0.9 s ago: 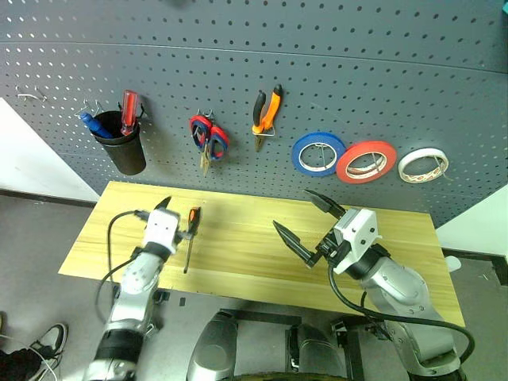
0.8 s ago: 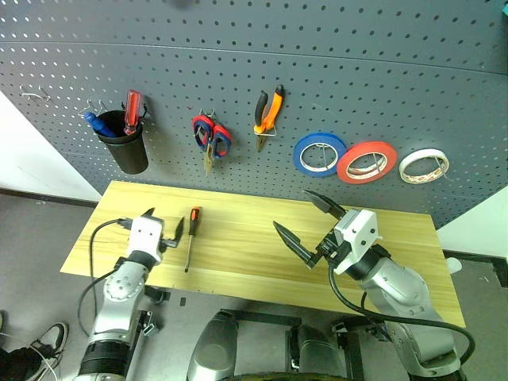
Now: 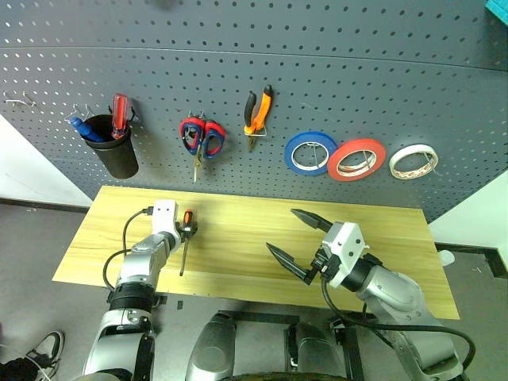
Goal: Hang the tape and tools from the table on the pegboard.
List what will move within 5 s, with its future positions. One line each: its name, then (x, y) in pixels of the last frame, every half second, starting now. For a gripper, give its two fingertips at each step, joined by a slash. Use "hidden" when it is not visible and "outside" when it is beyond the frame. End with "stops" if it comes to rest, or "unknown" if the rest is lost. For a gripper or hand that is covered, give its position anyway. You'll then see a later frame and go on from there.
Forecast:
orange and black screwdriver: (187, 235) (187, 235) (183, 237) (182, 237) (185, 228) (182, 188) (168, 125) (150, 88) (129, 68) (111, 53) (103, 59)
left gripper: (167, 214)/(193, 218) (167, 216)/(194, 220) (171, 217)/(190, 220) (178, 219)/(187, 221) (181, 213)/(191, 215) (177, 175)/(191, 179) (162, 113)/(179, 119) (143, 74)/(162, 81) (121, 53)/(142, 60) (100, 36)/(123, 43) (90, 41)/(113, 48)
right gripper: (291, 210)/(266, 243) (269, 213)/(246, 246) (272, 216)/(249, 248) (275, 213)/(252, 245) (280, 210)/(255, 242) (280, 205)/(256, 237) (277, 196)/(253, 229) (276, 190)/(250, 224) (278, 195)/(253, 228) (281, 190)/(255, 222) (284, 154)/(251, 189)

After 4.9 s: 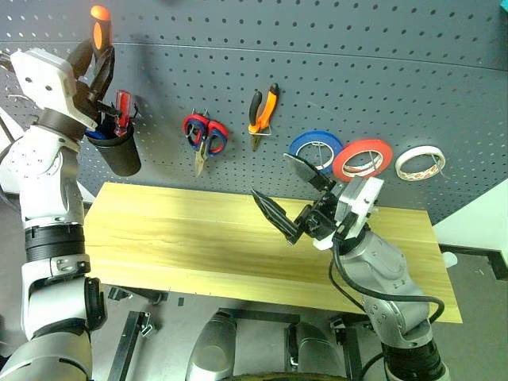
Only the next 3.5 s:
orange and black screwdriver: (102, 57) (104, 66) (114, 86) (117, 121) (116, 121) (140, 137) (147, 140) (148, 142)
left gripper: (90, 39)/(113, 46) (92, 49)/(114, 55) (104, 70)/(124, 75) (85, 69)/(129, 82) (84, 48)/(136, 67) (149, 133)/(185, 150) (181, 195)/(211, 209) (183, 216)/(209, 226)
right gripper: (283, 154)/(251, 189) (284, 153)/(253, 187) (288, 155)/(256, 189) (288, 157)/(257, 191) (287, 156)/(257, 190) (309, 168)/(280, 195) (334, 202)/(306, 220) (332, 219)/(307, 233)

